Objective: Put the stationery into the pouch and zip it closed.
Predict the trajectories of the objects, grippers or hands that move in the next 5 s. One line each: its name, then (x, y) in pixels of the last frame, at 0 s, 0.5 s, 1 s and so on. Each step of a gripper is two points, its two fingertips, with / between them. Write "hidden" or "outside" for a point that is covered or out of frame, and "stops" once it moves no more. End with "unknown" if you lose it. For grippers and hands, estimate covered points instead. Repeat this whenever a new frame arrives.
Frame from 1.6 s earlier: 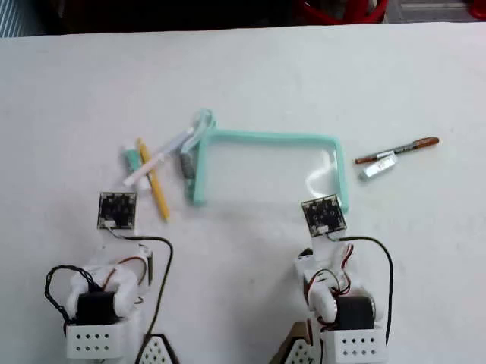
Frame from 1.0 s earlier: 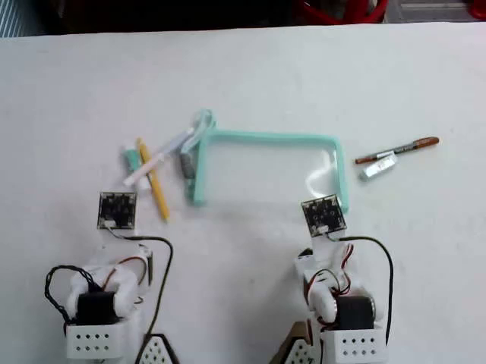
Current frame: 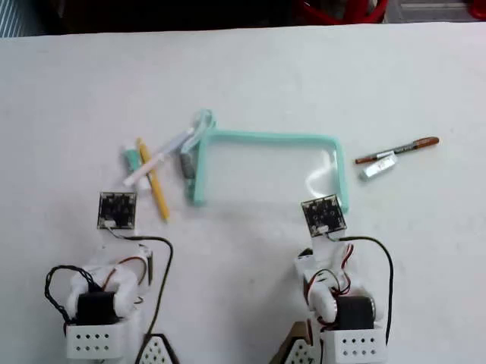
left gripper: (124, 247)/(128, 247) (124, 247)/(128, 247) (124, 247)/(128, 247) (124, 247)/(128, 247) (124, 247)/(128, 247) (124, 247)/(128, 247) (124, 247)/(128, 247) (130, 247)/(134, 248) (142, 247)/(147, 249) (142, 247)/(147, 249) (145, 233)/(150, 234)

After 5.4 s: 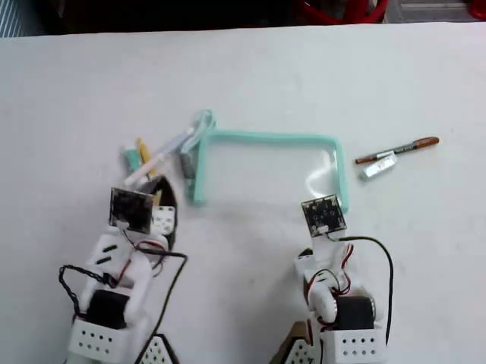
left gripper: (159, 176)/(163, 176) (189, 187)/(194, 188) (183, 214)/(188, 215) (183, 214)/(194, 219) (181, 215)/(224, 239) (181, 215)/(229, 242) (182, 215)/(209, 228) (182, 212)/(198, 216) (181, 213)/(227, 230) (167, 196)/(185, 200) (160, 194)/(207, 195)

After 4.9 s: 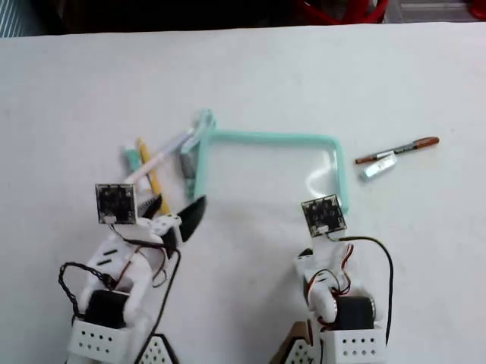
left gripper: (161, 194)/(206, 195) (157, 195)/(214, 196) (128, 180)/(137, 178) (121, 178)/(125, 177) (121, 178)/(125, 177) (121, 178)/(125, 177) (121, 178)/(125, 177) (120, 176)/(125, 175) (121, 182)/(125, 182) (121, 189)/(126, 189) (121, 190)/(126, 191)

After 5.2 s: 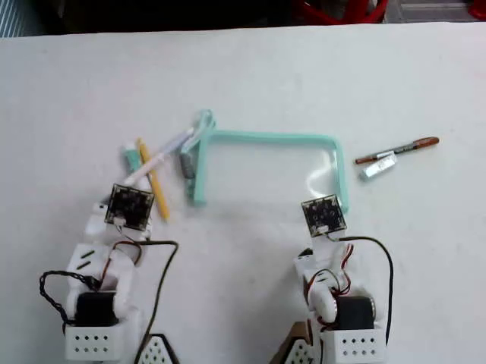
left gripper: (121, 190)/(126, 191) (123, 190)/(128, 191) (123, 190)/(128, 191) (129, 187)/(138, 189) (140, 181)/(155, 185) (148, 172)/(169, 176) (153, 162)/(182, 164) (173, 169)/(216, 174) (161, 165)/(192, 162) (174, 162)/(202, 157) (174, 162)/(197, 159)

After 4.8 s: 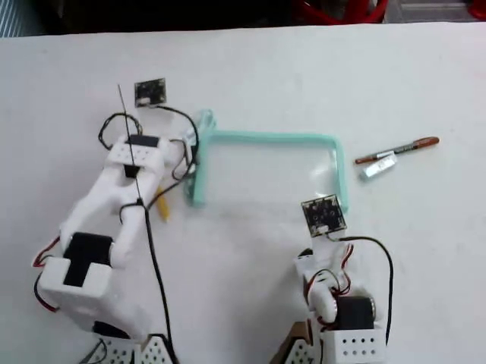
clear pouch with teal zipper: (271, 171) (271, 171) (277, 172) (283, 173) (284, 173) (280, 173) (273, 155) (249, 156) (243, 161) (241, 166) (234, 160)
left gripper: (174, 162)/(199, 158) (174, 164)/(193, 161) (181, 165)/(195, 163) (188, 167)/(197, 165) (190, 166)/(198, 165) (187, 160)/(194, 159) (185, 136)/(192, 136) (209, 93)/(217, 95) (213, 89)/(222, 91) (212, 99)/(221, 102) (194, 82)/(203, 84)
right gripper: (308, 249)/(314, 248) (308, 249)/(314, 248) (308, 249)/(314, 248) (308, 249)/(314, 248) (308, 249)/(314, 248) (308, 249)/(314, 248) (308, 249)/(314, 248) (308, 249)/(314, 248) (308, 246)/(315, 245) (314, 232)/(335, 226) (336, 200)/(366, 187)

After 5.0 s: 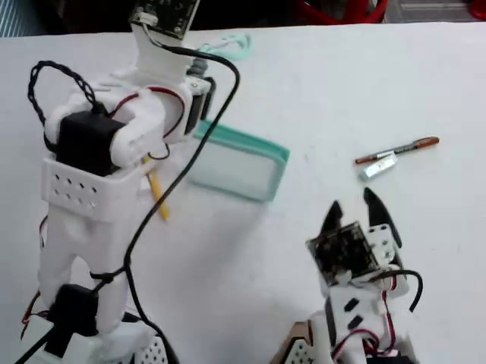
clear pouch with teal zipper: (234, 160) (234, 158) (234, 158) (217, 158) (213, 155) (231, 146) (252, 136) (264, 136) (249, 136) (232, 147) (218, 158)
pale pink pen: (159, 157) (159, 157) (159, 157) (159, 157) (159, 157) hidden hidden hidden (195, 189) stops
left gripper: (194, 82)/(203, 84) (190, 80)/(198, 82) (190, 79)/(198, 81) (198, 82)/(206, 84) (215, 100)/(224, 103) (233, 132)/(241, 136) (234, 158)/(245, 163) (240, 178)/(252, 186) (191, 173)/(207, 182) (151, 134)/(163, 140) (133, 91)/(159, 86)
right gripper: (336, 200)/(366, 187) (273, 174)/(305, 146) (251, 158)/(295, 129) (235, 161)/(269, 145) (229, 163)/(256, 155) (247, 157)/(267, 151) (264, 153)/(280, 150) (273, 154)/(286, 151) (265, 156)/(282, 155) (251, 169)/(265, 165) (238, 181)/(248, 175)

